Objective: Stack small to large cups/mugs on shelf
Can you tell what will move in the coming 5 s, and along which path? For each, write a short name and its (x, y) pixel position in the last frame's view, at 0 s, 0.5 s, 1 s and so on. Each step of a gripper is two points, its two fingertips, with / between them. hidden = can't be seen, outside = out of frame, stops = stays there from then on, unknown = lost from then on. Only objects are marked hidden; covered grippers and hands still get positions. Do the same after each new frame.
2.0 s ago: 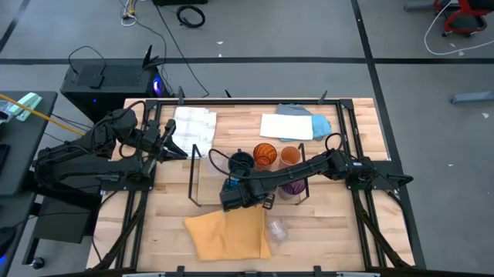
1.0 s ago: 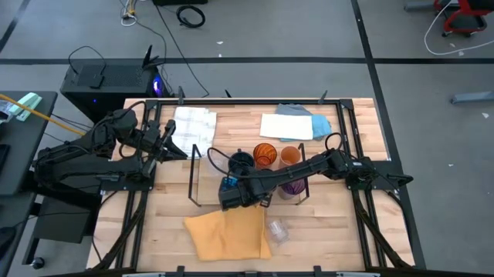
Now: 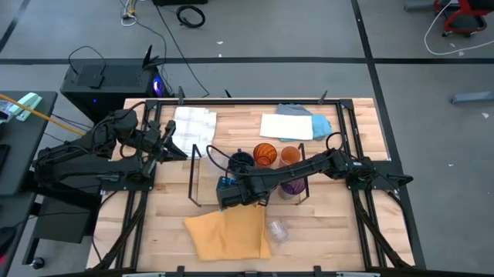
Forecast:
robot's right gripper: (235, 191)/(241, 193) (236, 189)/(243, 191) (228, 188)/(235, 190) (226, 182)/(233, 184) (227, 187)/(234, 189) (231, 188)/(237, 190) (234, 188)/(240, 190) (237, 188)/(244, 190) (234, 186)/(241, 187) (254, 217)/(261, 216) (302, 254)/(309, 250)

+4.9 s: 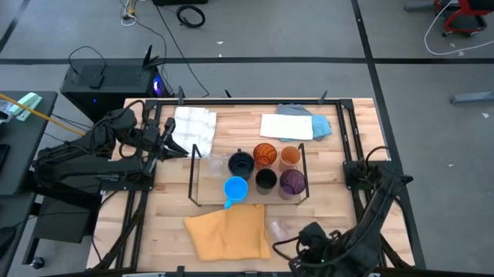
robot's left gripper: (189, 154)/(188, 156) (192, 144)/(191, 146) (192, 144)/(191, 146) (192, 144)/(191, 146) (192, 144)/(191, 146) (192, 145)/(191, 146) (192, 145)/(191, 146) (192, 145)/(191, 146) (192, 145)/(191, 146) (192, 146)/(191, 148) (191, 149)/(190, 151)
robot's right gripper: (299, 257)/(306, 253) (299, 253)/(305, 248) (291, 239)/(296, 235) (283, 237)/(290, 235) (284, 239)/(291, 236) (275, 248)/(286, 246) (278, 244)/(292, 237) (277, 239)/(290, 233) (273, 232)/(285, 226) (278, 234)/(290, 228) (286, 239)/(298, 234)

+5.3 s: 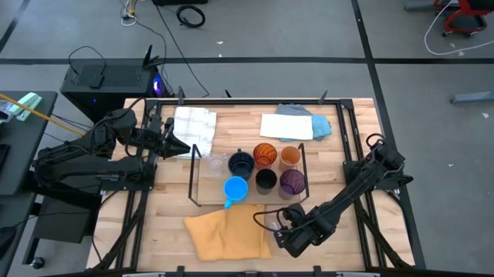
robot's right gripper: (286, 236)/(298, 231) (282, 246)/(293, 242) (288, 251)/(297, 248) (287, 245)/(294, 242) (288, 242)/(288, 242) (289, 246)/(289, 246) (283, 244)/(283, 244) (275, 251)/(275, 251) (273, 245)/(273, 245) (279, 244)/(282, 241) (284, 262)/(289, 258)

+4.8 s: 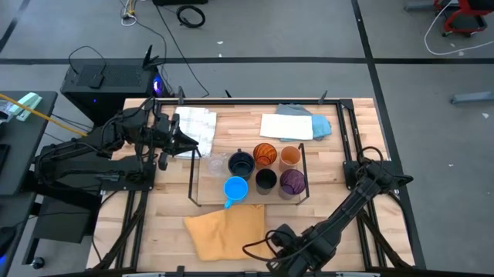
clear plastic cup: (281, 237) (283, 239) (285, 242) (286, 242) (286, 242) (284, 240) (286, 241) (278, 230) (243, 202) (215, 180) (210, 175)
robot's left gripper: (199, 144)/(198, 148) (199, 144)/(198, 148) (199, 144)/(198, 148) (199, 144)/(198, 149) (199, 144)/(198, 149) (199, 144)/(198, 149) (199, 144)/(198, 148) (199, 144)/(198, 148) (199, 141)/(197, 145) (200, 157)/(198, 160) (198, 162)/(196, 164)
robot's right gripper: (281, 259)/(286, 255) (297, 258)/(301, 256) (296, 266)/(301, 263) (301, 259)/(311, 256) (302, 257)/(309, 255) (299, 252)/(300, 252) (296, 255)/(296, 255) (292, 249)/(292, 249) (254, 206)/(254, 206) (225, 195)/(225, 195) (224, 190)/(224, 190)

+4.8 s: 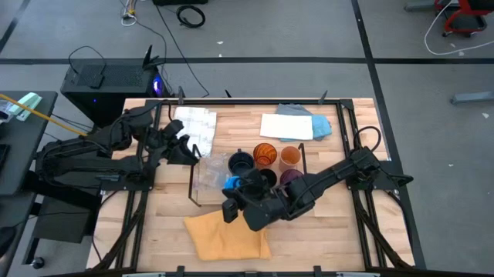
clear plastic cup: (211, 176) (209, 172) (209, 167) (205, 164) (197, 166) (198, 163) (208, 179) (213, 187) stops
robot's left gripper: (198, 162)/(196, 164) (201, 162)/(198, 164) (207, 162)/(207, 162) (207, 155)/(207, 155) (195, 158)/(195, 158) (197, 159)/(197, 159) (209, 172)/(209, 173) (213, 176)/(212, 176) (214, 179)/(214, 180) stops
robot's right gripper: (224, 190)/(224, 190) (222, 186)/(222, 186) (220, 182)/(220, 182) (227, 205)/(230, 202) (283, 229)/(290, 223) (296, 230)/(304, 225) (312, 241)/(320, 235) (312, 239)/(319, 234) stops

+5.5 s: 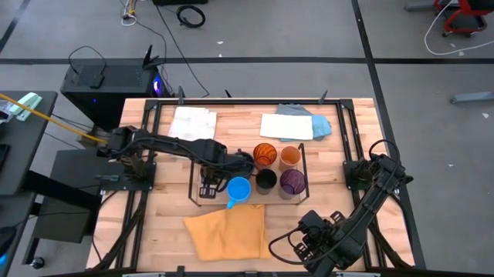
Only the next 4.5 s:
robot's left gripper: (211, 181)/(211, 182) (216, 182)/(216, 183) (216, 181)/(216, 183) (214, 179)/(214, 184) (213, 178)/(213, 183) (223, 172)/(222, 179) (239, 120)/(238, 127) (218, 134)/(218, 139) (194, 133)/(194, 137) (188, 137)/(188, 140)
robot's right gripper: (310, 238)/(317, 232) (308, 238)/(315, 232) (308, 238)/(316, 232) (308, 238)/(316, 232) (308, 238)/(315, 232) (308, 238)/(315, 232) (304, 222)/(311, 216) (312, 196)/(318, 191) (303, 183)/(309, 179) (294, 176)/(300, 172)

